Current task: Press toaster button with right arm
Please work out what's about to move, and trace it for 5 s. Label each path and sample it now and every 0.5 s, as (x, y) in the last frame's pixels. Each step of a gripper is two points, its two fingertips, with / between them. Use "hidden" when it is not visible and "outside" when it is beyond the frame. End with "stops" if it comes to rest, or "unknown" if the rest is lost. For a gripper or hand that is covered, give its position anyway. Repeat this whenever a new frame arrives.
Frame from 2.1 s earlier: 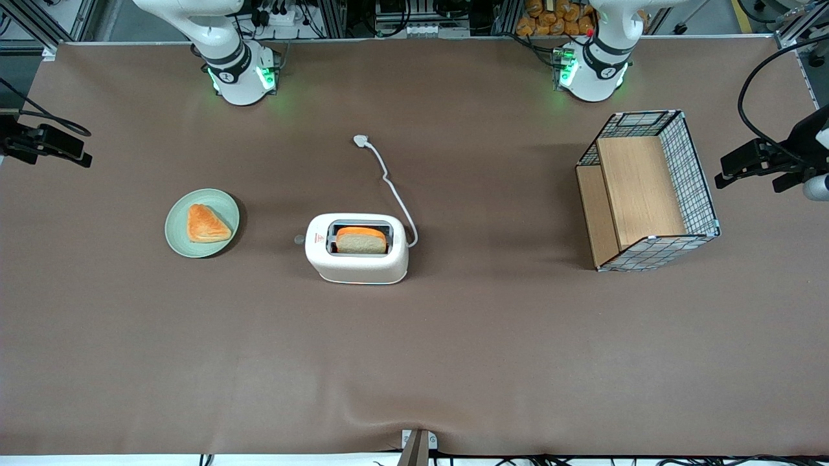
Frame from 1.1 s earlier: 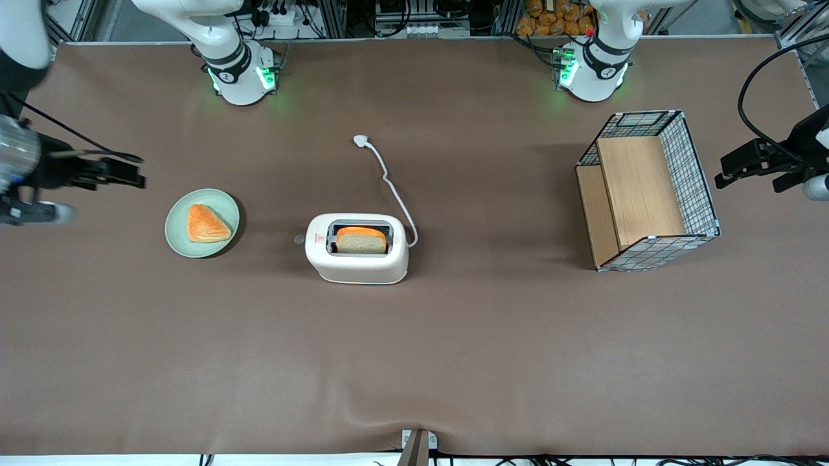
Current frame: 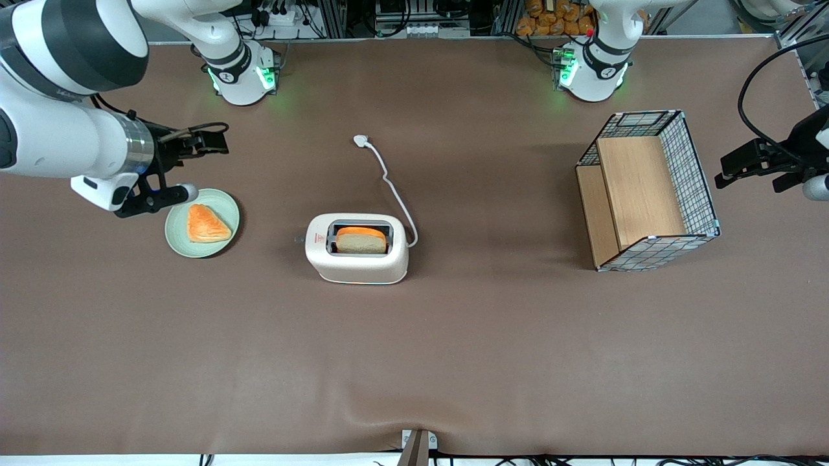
gripper: (183, 160)/(225, 148) (184, 151)/(226, 139) (176, 180)/(212, 174) (237, 215)/(241, 214) (247, 240)/(248, 239) (252, 228)/(252, 228) (269, 225)/(269, 225) (287, 235)/(287, 235) (289, 237)/(290, 237) (295, 236)/(295, 236) (298, 238)/(298, 238)

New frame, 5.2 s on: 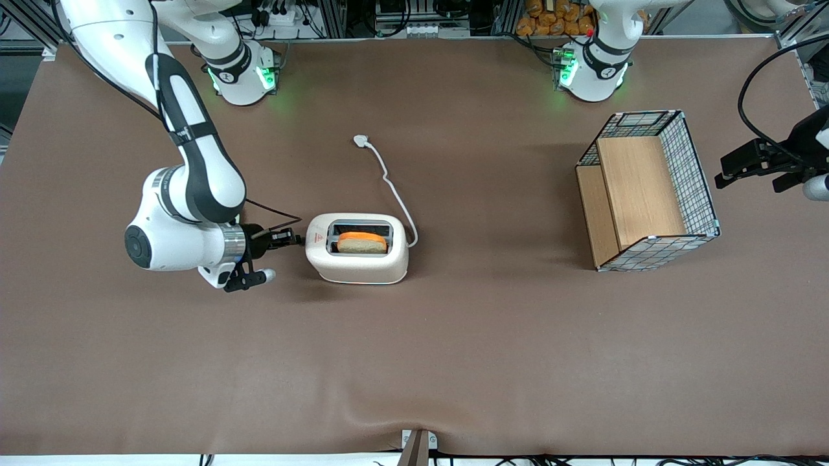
gripper: (299, 239)/(299, 239) (302, 243)/(302, 243) (304, 245)/(304, 245) (304, 245)/(304, 245) (303, 245)/(304, 245) (273, 250)/(289, 246) (229, 253)/(254, 245) (153, 234)/(185, 222) (83, 187)/(127, 181) (76, 159)/(122, 162) (51, 152)/(99, 157)

